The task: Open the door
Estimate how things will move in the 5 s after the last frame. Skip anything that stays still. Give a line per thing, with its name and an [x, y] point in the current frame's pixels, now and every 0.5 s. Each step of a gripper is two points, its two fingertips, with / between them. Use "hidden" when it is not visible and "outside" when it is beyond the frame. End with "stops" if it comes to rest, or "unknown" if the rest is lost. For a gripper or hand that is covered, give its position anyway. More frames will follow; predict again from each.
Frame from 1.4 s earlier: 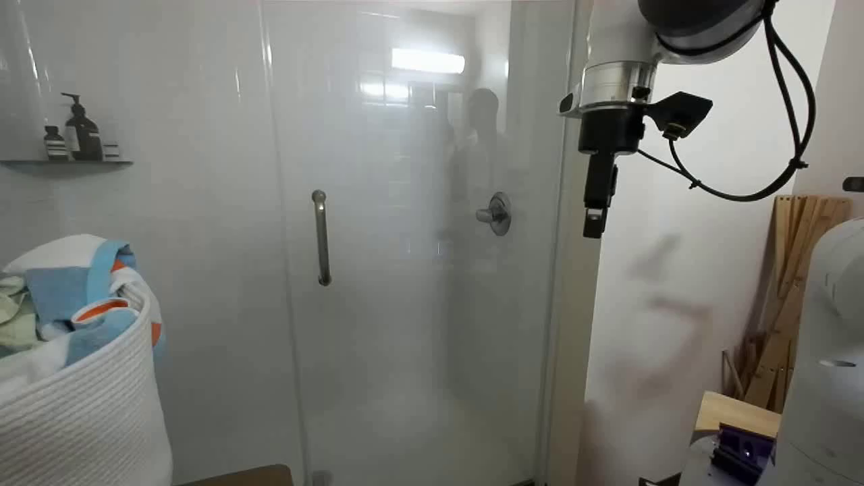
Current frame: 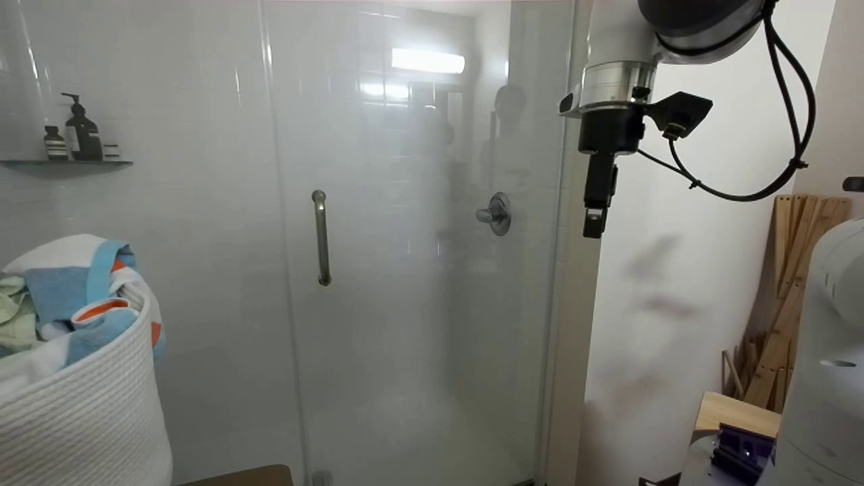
gripper: [597, 232]/[591, 238] [597, 232]/[591, 238] [564, 241]/[553, 248] [479, 251]/[458, 257] [423, 257]/[400, 262] [422, 257]/[399, 262] [403, 232]/[378, 238] [356, 220]/[332, 230] [328, 225]/[303, 233] [320, 230]/[294, 233] [316, 243]/[293, 239]

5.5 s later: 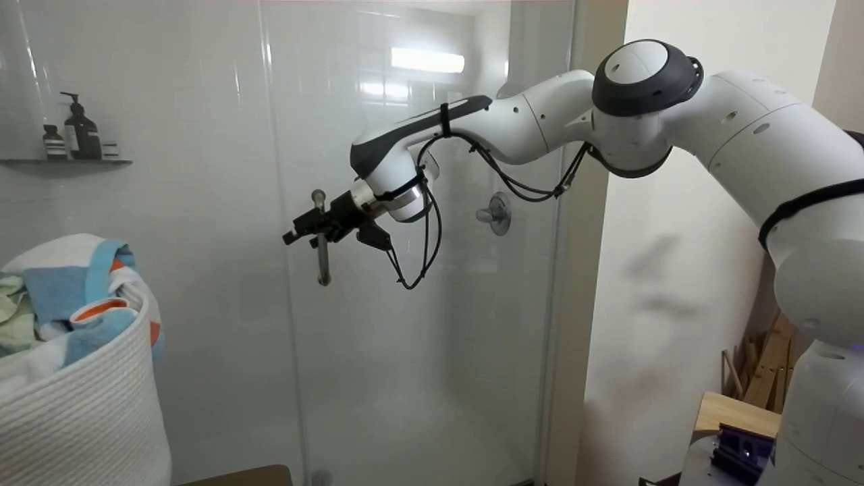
glass shower door with metal handle: [421, 240] [421, 240] [421, 240] [422, 240] [425, 240] [429, 240] [432, 240] [435, 240] [438, 240] [447, 240] [460, 240]
gripper: [309, 246]/[287, 240] [308, 246]/[286, 242] [309, 249]/[289, 245] [314, 255]/[297, 251] [324, 260]/[315, 257] [344, 267]/[343, 263] [351, 258]/[353, 256] [354, 264]/[356, 261] [365, 268]/[372, 265] [388, 275]/[405, 273] [415, 281]/[444, 279]

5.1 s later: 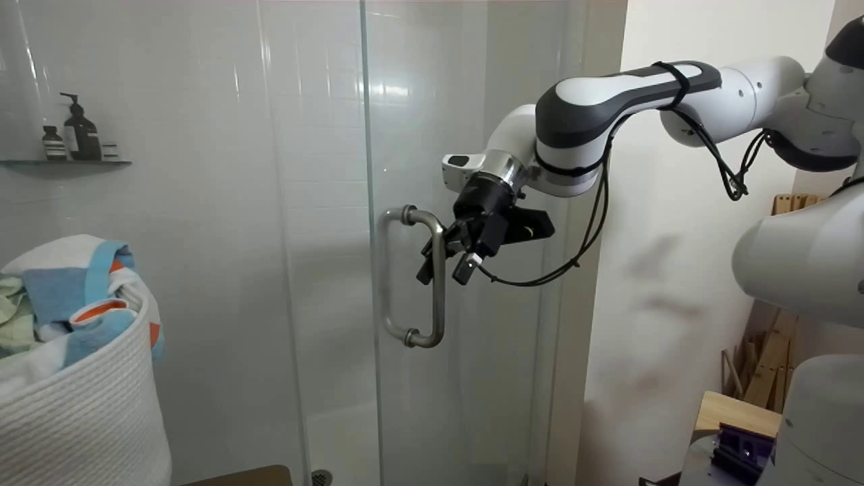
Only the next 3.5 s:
gripper: [423, 282]/[456, 281] [448, 287]/[489, 285] [452, 287]/[495, 286] [452, 284]/[484, 282] [464, 261]/[481, 259] [498, 224]/[520, 223] [513, 153]/[536, 160] [524, 104]/[543, 109]

